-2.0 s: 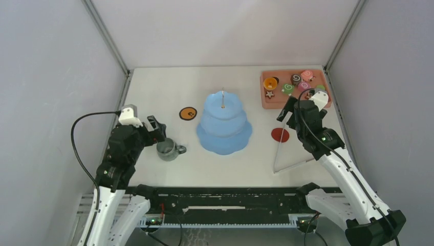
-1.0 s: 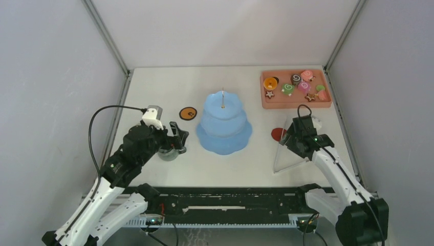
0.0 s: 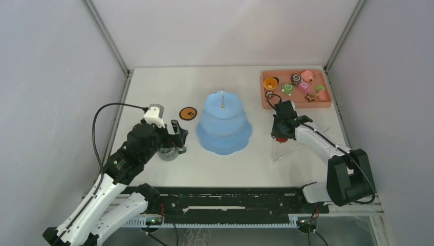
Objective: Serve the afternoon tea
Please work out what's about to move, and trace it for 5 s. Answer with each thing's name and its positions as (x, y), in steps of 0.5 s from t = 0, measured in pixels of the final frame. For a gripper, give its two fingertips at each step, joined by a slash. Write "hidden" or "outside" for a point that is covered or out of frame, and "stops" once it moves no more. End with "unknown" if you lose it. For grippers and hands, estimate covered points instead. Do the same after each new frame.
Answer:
metal serving tongs: (290, 140) (287, 140) (285, 141) (285, 141) (284, 139) (284, 139) (284, 139) (285, 143) (286, 149) (286, 149) (285, 146)
robot's left gripper: (168, 129)/(188, 131) (169, 130)/(189, 131) (171, 130)/(191, 132) (175, 129)/(194, 131) (175, 127)/(194, 128) (177, 127)/(196, 129) (179, 126)/(197, 127) (180, 127)/(198, 128) (180, 129)/(198, 130) (179, 129)/(197, 130) (176, 130)/(194, 130)
robot's right gripper: (276, 135)/(276, 135) (269, 139)/(281, 139) (282, 139)/(295, 147) (287, 146)/(296, 154) (288, 152)/(290, 153) (281, 147)/(295, 156) (270, 146)/(288, 152) (271, 147)/(274, 147) (266, 145)/(284, 150) (271, 153)/(286, 165) (270, 153)/(283, 165)

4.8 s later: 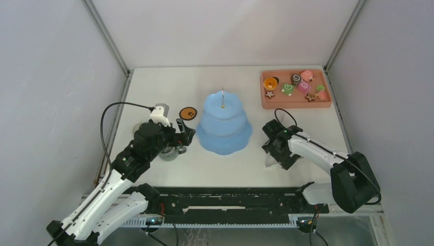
metal serving tongs: (285, 147) (285, 144) (285, 142) (278, 138) (273, 137) (272, 136) (272, 135) (272, 135) (272, 135) (271, 133) (277, 124)
robot's right gripper: (269, 153)/(283, 166) (270, 153)/(279, 161) (276, 156)/(279, 158) (275, 147)/(279, 148) (270, 152)/(277, 152) (266, 139)/(284, 142) (265, 132)/(283, 136) (263, 136)/(281, 140) (262, 140)/(276, 142) (265, 141)/(272, 142) (277, 129)/(277, 129)

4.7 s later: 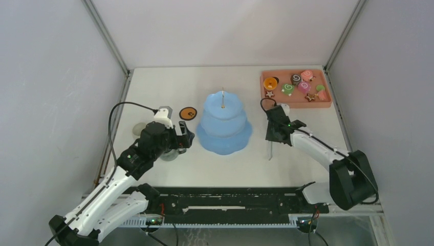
metal serving tongs: (273, 131) (280, 118) (286, 105) (292, 93) (291, 95) (291, 96) (290, 99) (297, 98) (296, 87) (295, 91) (293, 98)
robot's right gripper: (270, 137)/(272, 137) (287, 118)/(287, 118) (288, 110)/(292, 111) (287, 104)/(294, 105) (288, 105)/(297, 106) (288, 104)/(296, 105) (290, 106)/(293, 107) (295, 103)/(298, 103) (294, 89)/(297, 90) (291, 93)/(293, 94) (290, 103)/(292, 104)

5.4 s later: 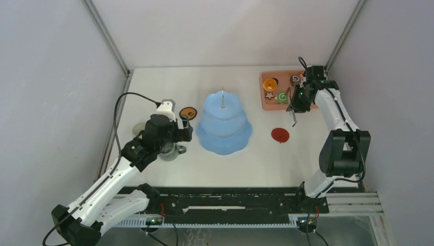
metal serving tongs: (292, 107) (284, 109) (292, 111) (301, 113) (303, 114) (298, 115) (294, 116) (290, 113) (287, 109) stops
robot's right gripper: (289, 110)/(292, 111) (281, 111)/(284, 112) (285, 115)/(288, 116) (288, 102)/(291, 103) (299, 119)/(302, 120) (289, 118)/(292, 119) (290, 119)/(293, 120) (283, 115)/(287, 116) stops

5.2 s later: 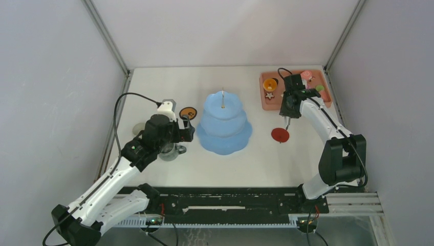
metal serving tongs: (288, 110) (288, 109) (287, 110) (287, 110) (289, 106) (290, 99) (280, 102) (266, 120) (258, 121) (253, 120) (255, 120)
green swirl cake roll: hidden hidden hidden hidden hidden (285, 82) (269, 74) (244, 91) (234, 95) (228, 96) (228, 97)
robot's left gripper: (174, 128)/(194, 129) (174, 128)/(194, 129) (175, 128)/(194, 129) (175, 128)/(194, 129) (174, 128)/(194, 128) (172, 128)/(191, 128) (162, 125)/(182, 123) stops
robot's right gripper: (284, 115)/(290, 116) (283, 114)/(290, 115) (284, 110)/(291, 111) (285, 112)/(291, 113) (286, 107)/(292, 109) (290, 103)/(296, 105) (278, 106)/(284, 106) (268, 126)/(274, 123) (257, 125)/(262, 123) (252, 125)/(257, 122) (252, 125)/(259, 121)

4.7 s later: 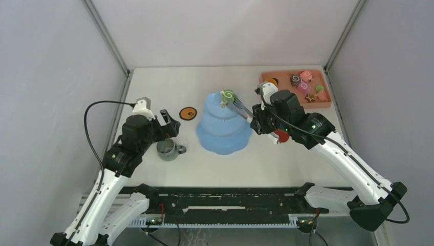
metal serving tongs: (254, 120) (258, 118) (290, 109) (294, 103) (286, 99) (283, 97) (282, 97) (283, 97) (291, 97) (279, 118) (271, 131)
orange tart: (269, 85) (269, 85) (269, 85) (269, 85) (269, 85) (269, 84) (270, 83) (271, 83) (281, 75) (264, 94) (251, 109)
robot's left gripper: (160, 127)/(179, 123) (161, 127)/(180, 123) (162, 127)/(181, 123) (164, 127)/(183, 123) (165, 127)/(183, 124) (166, 128)/(184, 125) (166, 128)/(185, 125) (167, 129)/(186, 126) (166, 128)/(185, 126) (159, 122)/(178, 119) (154, 120)/(173, 117)
robot's right gripper: (251, 125)/(258, 122) (254, 124)/(262, 120) (286, 112)/(293, 111) (287, 112)/(293, 114) (285, 101)/(290, 105) (280, 98)/(285, 102) (280, 98)/(285, 102) (282, 99)/(282, 100) (291, 96)/(292, 97) (278, 122)/(281, 123) (268, 135)/(271, 136)

